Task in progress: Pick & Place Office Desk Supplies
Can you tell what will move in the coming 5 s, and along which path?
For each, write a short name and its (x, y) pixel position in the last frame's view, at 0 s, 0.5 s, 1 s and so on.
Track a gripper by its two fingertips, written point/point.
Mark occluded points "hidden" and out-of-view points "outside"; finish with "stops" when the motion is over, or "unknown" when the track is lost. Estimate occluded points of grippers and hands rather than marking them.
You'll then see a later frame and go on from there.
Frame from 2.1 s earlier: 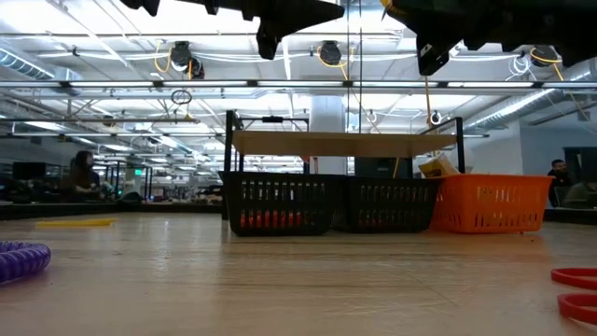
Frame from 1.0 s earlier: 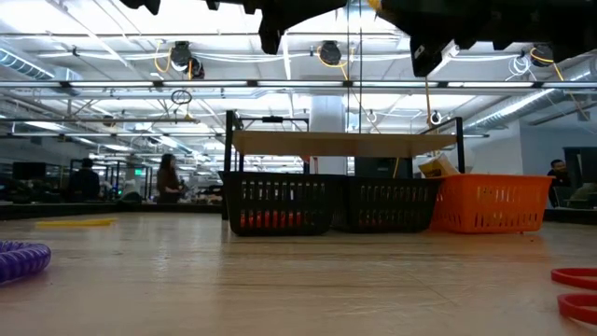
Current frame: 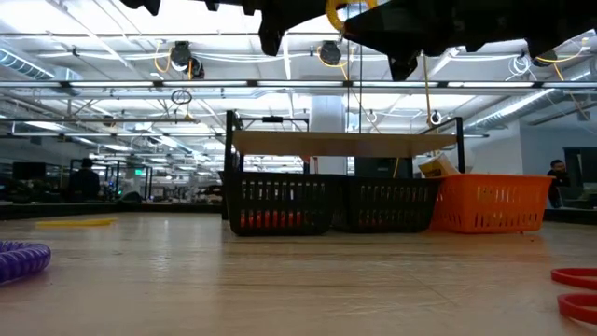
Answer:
yellow spiral wrist coil with key ring: (351, 11) (338, 7) (342, 12) (335, 16) (294, 21) (276, 83) (263, 160) hidden hidden hidden hidden
robot's left gripper: outside (342, 9)/outside (341, 8)/(341, 7) (336, 20)/(336, 19) (289, 15)/(289, 14) (268, 71)/(269, 70) (269, 84)/(271, 78) (252, 98)/(256, 81) (110, 145)/(110, 143) (55, 191)/(52, 198) (72, 213)/(71, 218)
robot's right gripper: (351, 28)/(350, 31) (349, 17)/(348, 19) (353, 3)/(350, 12) (357, 2)/(349, 28) (370, 3)/(362, 32) (377, 6)/(370, 34) (377, 7)/(370, 35) (380, 7)/(371, 35) (381, 12)/(371, 38) stops

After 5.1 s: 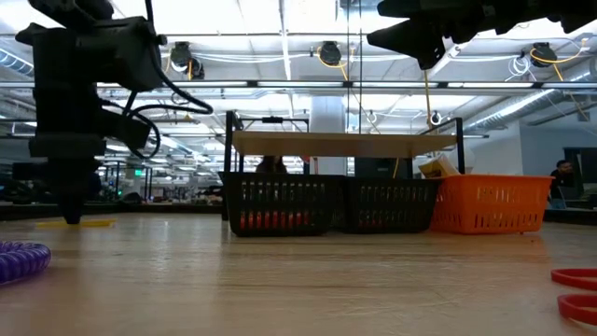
robot's left gripper: (73, 217)/(72, 222) (84, 222)/(85, 223) (64, 223)/(64, 223) (96, 189)/(96, 189) (106, 189)/(106, 190) (103, 190)/(107, 190) (97, 191)/(99, 190) (95, 193)/(98, 196) (90, 204)/(92, 209) (86, 214)/(88, 221) (102, 220)/(104, 227)

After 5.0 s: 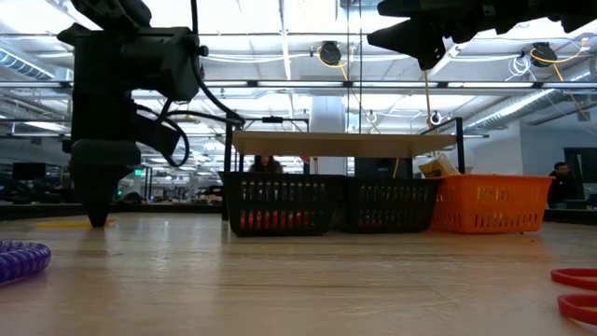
yellow rubber band: (76, 223) (75, 214) (93, 215) (147, 115) hidden hidden hidden (397, 31) (407, 26) (413, 31) (398, 67)
robot's left gripper: (102, 220)/(104, 227) (108, 225)/(107, 225) (114, 213)/(114, 213) (168, 106)/(168, 106) outside outside outside outside outside (305, 6)/outside (242, 96)/(249, 95)
robot's right gripper: (381, 12)/(372, 40) (381, 12)/(372, 40) (381, 12)/(372, 39) (380, 11)/(372, 39) outside/(368, 24) outside outside outside (378, 5)/(377, 5) (384, 11)/(384, 11) (380, 51)/(380, 51)

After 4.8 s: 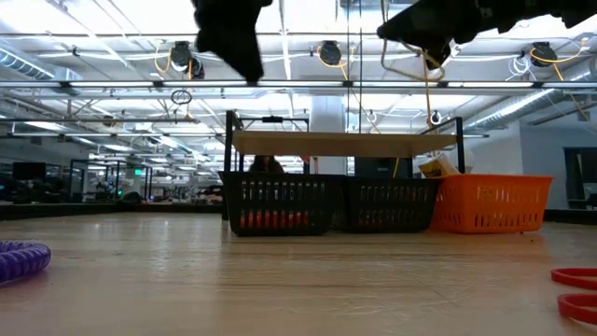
yellow rubber band: (408, 46) (384, 98) hidden hidden hidden hidden hidden hidden hidden hidden hidden
robot's left gripper: (259, 78)/(264, 72) (239, 102)/(246, 102) (244, 101)/(251, 100) (244, 104)/(251, 102) (253, 137)/(256, 134) (271, 121)/(272, 108) (261, 104)/(257, 87) (260, 105)/(257, 87) (259, 107)/(256, 89) (255, 101)/(255, 81) (242, 70)/(239, 39)
robot's right gripper: (381, 32)/(381, 32) (373, 88)/(373, 88) (363, 112)/(363, 113) (360, 98)/(361, 109) (418, 105)/(411, 132) outside/(550, 117) outside/(566, 214) outside/(572, 237) outside outside outside

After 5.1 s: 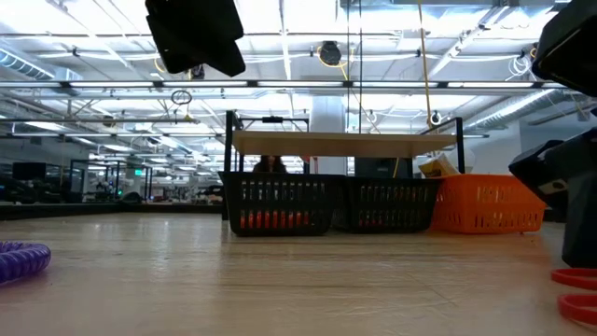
red rubber band: (584, 278) (582, 274) (580, 272) (578, 269) (577, 269) (577, 269) (577, 269) (577, 269) (577, 267) (574, 256) (569, 222)
robot's right gripper: outside outside (571, 285)/(570, 285) (516, 87)/(516, 87) outside outside/(563, 215) outside/(538, 249) outside/(550, 266) outside/(555, 282) (592, 298)/(586, 296) (562, 235)/(562, 235)

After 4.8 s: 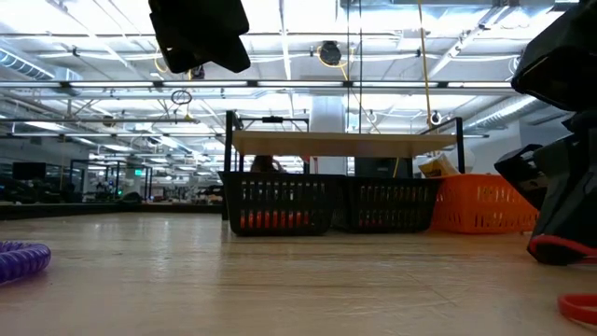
red rubber band: (572, 250) (531, 145) (476, 51) hidden (365, 85) (354, 98) (366, 101) (374, 101) (361, 120) hidden hidden
robot's left gripper: (244, 64)/(241, 32) (246, 64)/(244, 32) (247, 63)/(244, 31) (261, 65)/(262, 38) (297, 28)/outside outside outside outside outside stops
robot's right gripper: (585, 289)/(584, 289) (510, 85)/(510, 85) outside outside (367, 41)/(367, 41) (364, 48)/(364, 48) (365, 52)/(366, 54) (364, 47)/(367, 61) (362, 73)/(372, 92) (366, 90)/(375, 113) (372, 107)/(382, 126)

